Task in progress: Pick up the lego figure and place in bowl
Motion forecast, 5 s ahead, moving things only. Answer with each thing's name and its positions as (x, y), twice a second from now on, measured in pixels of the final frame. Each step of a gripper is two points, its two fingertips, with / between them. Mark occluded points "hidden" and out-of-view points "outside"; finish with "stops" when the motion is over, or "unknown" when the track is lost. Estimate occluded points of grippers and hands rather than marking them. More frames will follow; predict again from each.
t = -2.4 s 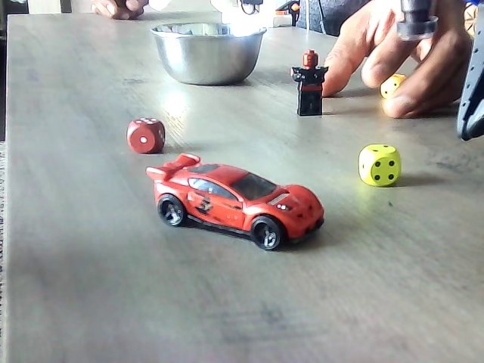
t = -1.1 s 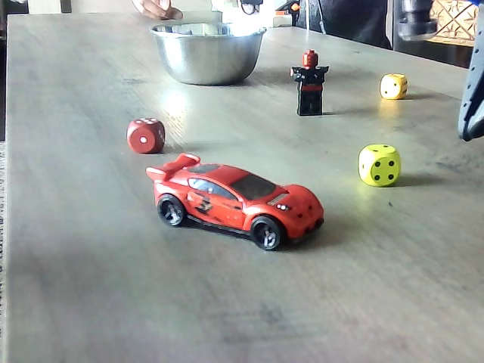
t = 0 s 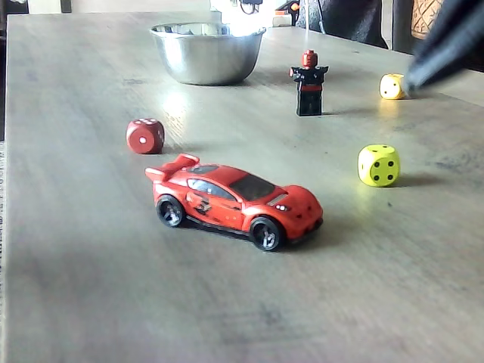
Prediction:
black robot gripper: (407, 94)/(412, 92) outside outside outside outside outside outside outside (306, 4)/(293, 2) (308, 22)/(294, 18) (306, 32)/(293, 25)

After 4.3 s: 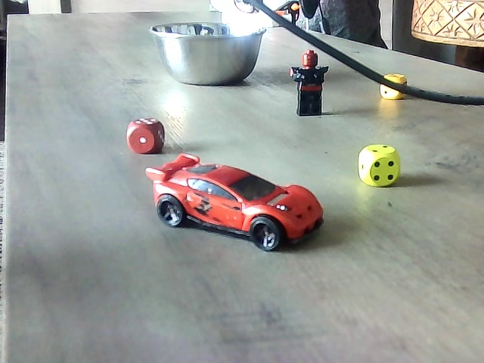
black robot gripper: (309, 18)/(294, 15) (307, 28)/(293, 22) (305, 38)/(292, 29) (308, 52)/(296, 41) (313, 64)/(299, 51) (315, 72)/(301, 57) (315, 72)/(301, 57) (310, 74)/(298, 60) (295, 85)/(286, 71) (301, 96)/(291, 81) (312, 106)/(300, 89)

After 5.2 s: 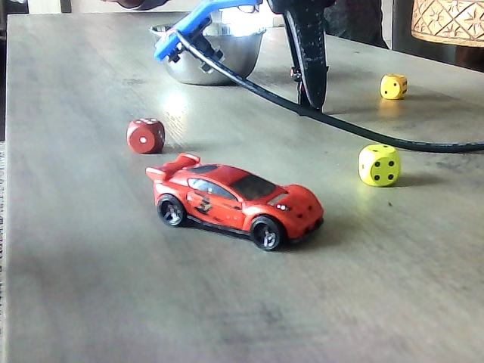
black and red lego figure: (309, 84) (309, 84) (309, 84) (308, 83) (307, 80) (307, 77) hidden hidden (219, 14) stops
black robot gripper: (317, 110)/(303, 92) (317, 110)/(303, 92) (317, 110)/(303, 92) (315, 109)/(305, 94) (312, 108)/(306, 96) (309, 107)/(306, 97) outside outside (209, 33)/(218, 30) (207, 34)/(217, 31) (205, 35)/(217, 31)

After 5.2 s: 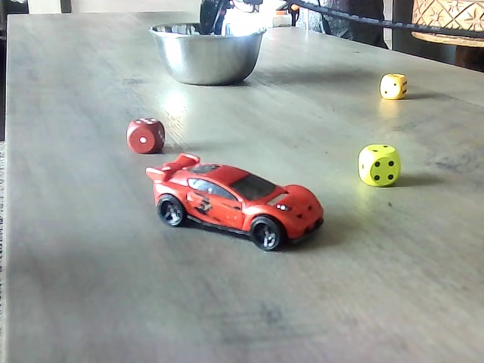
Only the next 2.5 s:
black robot gripper: (205, 35)/(217, 31) (202, 36)/(216, 31) (199, 38)/(216, 32) (200, 38)/(217, 28) (202, 38)/(220, 24) (204, 38)/(222, 20)

